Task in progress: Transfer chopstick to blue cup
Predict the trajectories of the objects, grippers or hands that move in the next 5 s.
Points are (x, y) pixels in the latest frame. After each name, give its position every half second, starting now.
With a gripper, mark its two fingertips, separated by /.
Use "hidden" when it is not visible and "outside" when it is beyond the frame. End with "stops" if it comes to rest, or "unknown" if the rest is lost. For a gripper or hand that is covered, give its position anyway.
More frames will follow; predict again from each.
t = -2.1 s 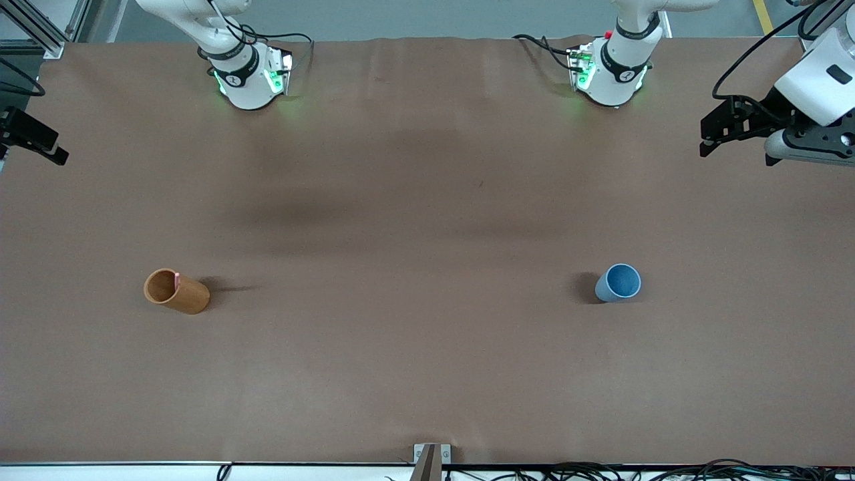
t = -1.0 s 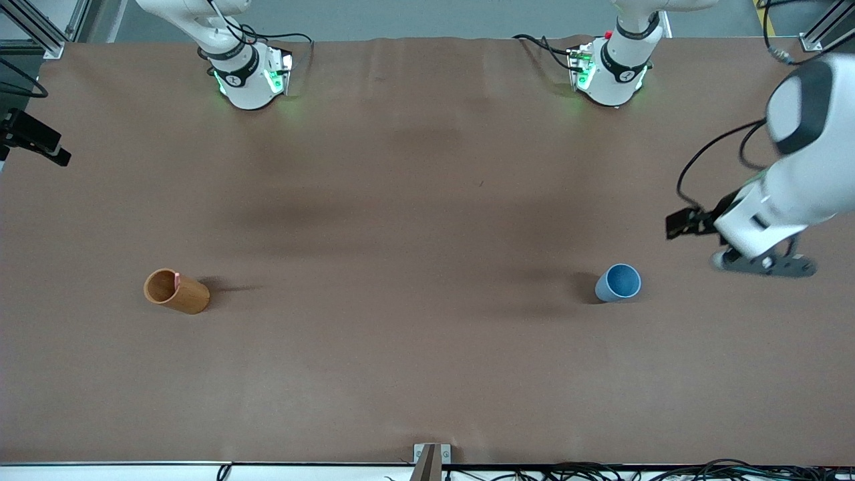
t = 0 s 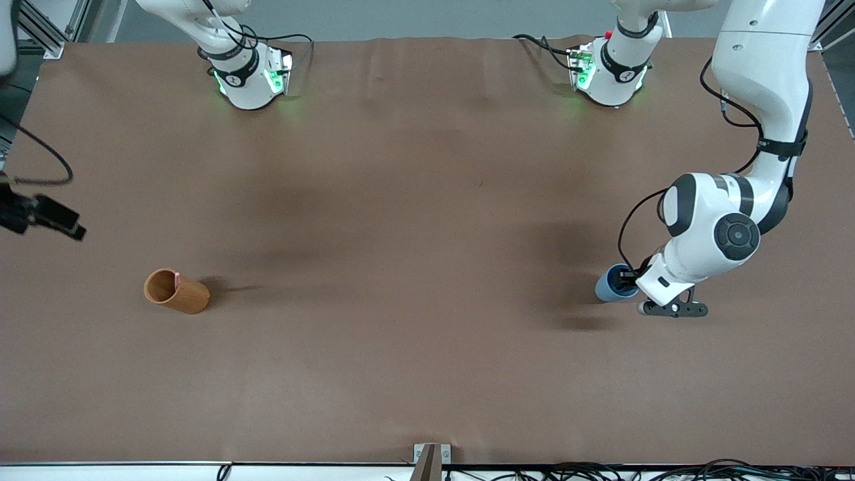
blue cup: (616, 283) (613, 286) (559, 281) (469, 260) (441, 257) (444, 263) stops
robot's left gripper: (619, 287)/(644, 288) (629, 291)/(631, 291) (576, 282)/(578, 282) (474, 256)/(475, 255) (454, 254)/(456, 254) (455, 260)/(457, 260) (452, 268)/(470, 261) (506, 269)/(549, 260) (632, 241)/(683, 243) (713, 156)/(774, 164) (706, 142)/(767, 152)
robot's right gripper: (30, 231)/(82, 237) (77, 291)/(123, 297) (146, 293)/(184, 293) (156, 283)/(190, 281) (165, 271)/(191, 270) (169, 271)/(182, 270) (162, 276)/(175, 276) (162, 280)/(174, 280) (165, 281)/(169, 281) (164, 283)/(173, 283) (165, 288)/(173, 288)

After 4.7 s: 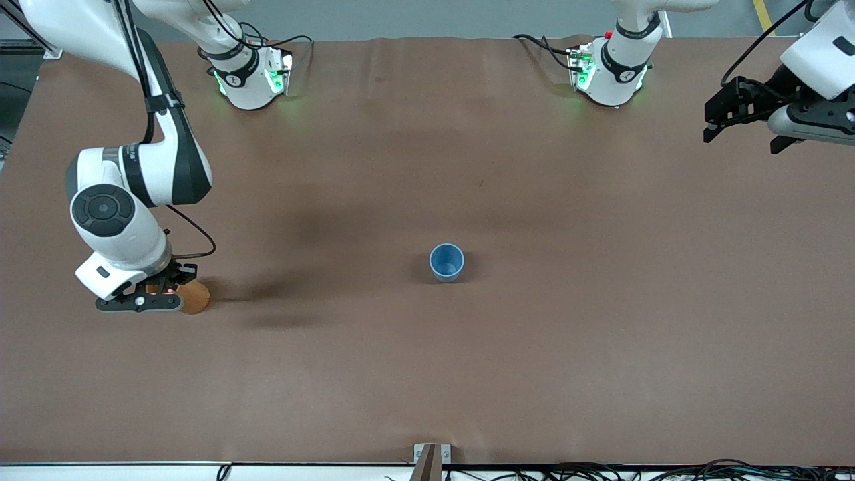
pink chopstick: hidden hidden hidden (159, 224) (212, 223) (273, 230) (347, 251) (405, 260) (421, 251) (430, 252) (434, 260)
robot's right gripper: (164, 285)/(172, 285) (166, 290)/(171, 290) (142, 282)/(147, 282) (127, 223)/(133, 223) (161, 217)/(166, 218) (262, 222)/(267, 223) (348, 261)/(353, 261) (384, 246)/(389, 246) (414, 228)/(419, 228) (420, 238)/(424, 238) (431, 247)/(436, 247)

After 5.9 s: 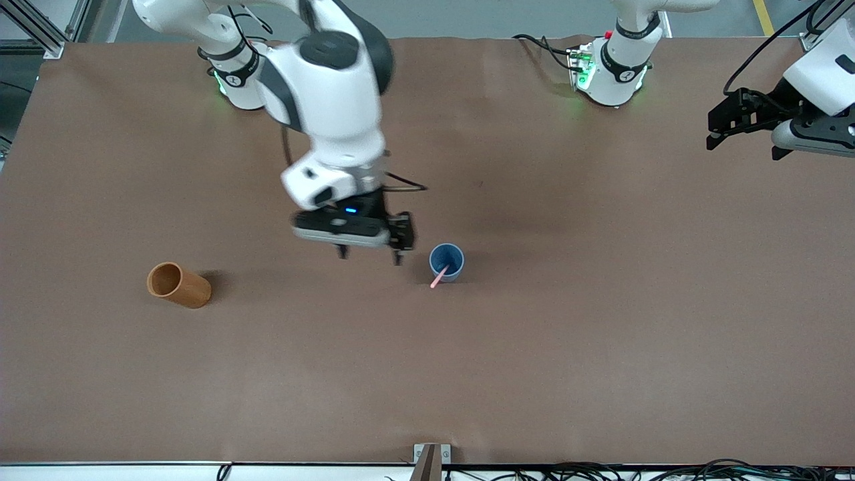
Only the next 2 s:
robot's right gripper: (350, 256)/(399, 261) (178, 228)/(229, 244) (55, 183)/(107, 197) outside/(48, 157) outside/(53, 151)

